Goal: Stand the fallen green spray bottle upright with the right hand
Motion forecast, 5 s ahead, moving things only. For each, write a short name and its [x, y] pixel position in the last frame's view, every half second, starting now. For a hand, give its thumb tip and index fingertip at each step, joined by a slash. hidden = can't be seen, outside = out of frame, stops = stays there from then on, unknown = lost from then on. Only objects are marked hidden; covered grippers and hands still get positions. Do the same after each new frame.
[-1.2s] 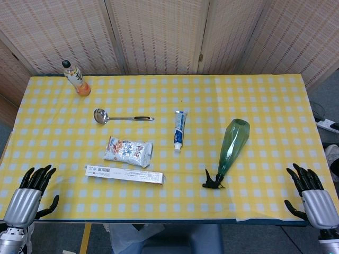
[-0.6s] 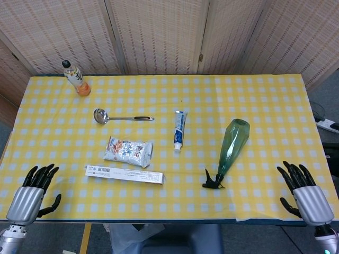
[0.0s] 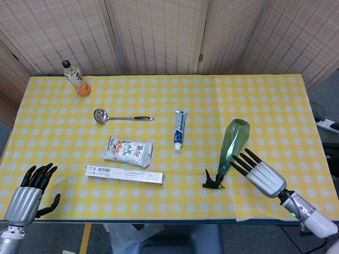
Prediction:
green spray bottle: [230, 150] [230, 150] [230, 150] [231, 150] [230, 146] [225, 140] [230, 126] [228, 125] [224, 128] [227, 126] [224, 126]
left robot hand: [59, 194]/[56, 167] [58, 194]/[55, 167] [55, 194]/[51, 166] [51, 192]/[47, 165] [51, 192]/[48, 165] [52, 193]/[49, 166] [52, 193]/[49, 166] [52, 193]/[50, 165] [53, 192]/[50, 164] stops
right robot hand: [244, 176]/[231, 162] [227, 172]/[215, 161] [223, 169]/[212, 160] [223, 167]/[215, 161] [222, 164]/[214, 157] [220, 158]/[214, 144] [231, 133]/[232, 119] [232, 128]/[236, 115] [229, 128]/[235, 116] [227, 130]/[236, 110] [228, 131]/[239, 110]

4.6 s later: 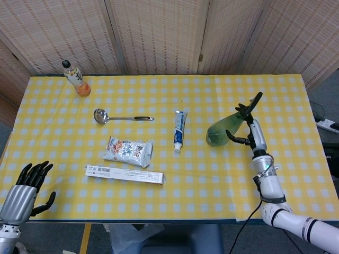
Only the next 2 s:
green spray bottle: [227, 126] [223, 126] [219, 125] stops
right robot hand: [227, 131]/[236, 108] [228, 131]/[239, 110] [235, 139]/[246, 118] [261, 165]/[266, 138] [286, 188]/[287, 155]

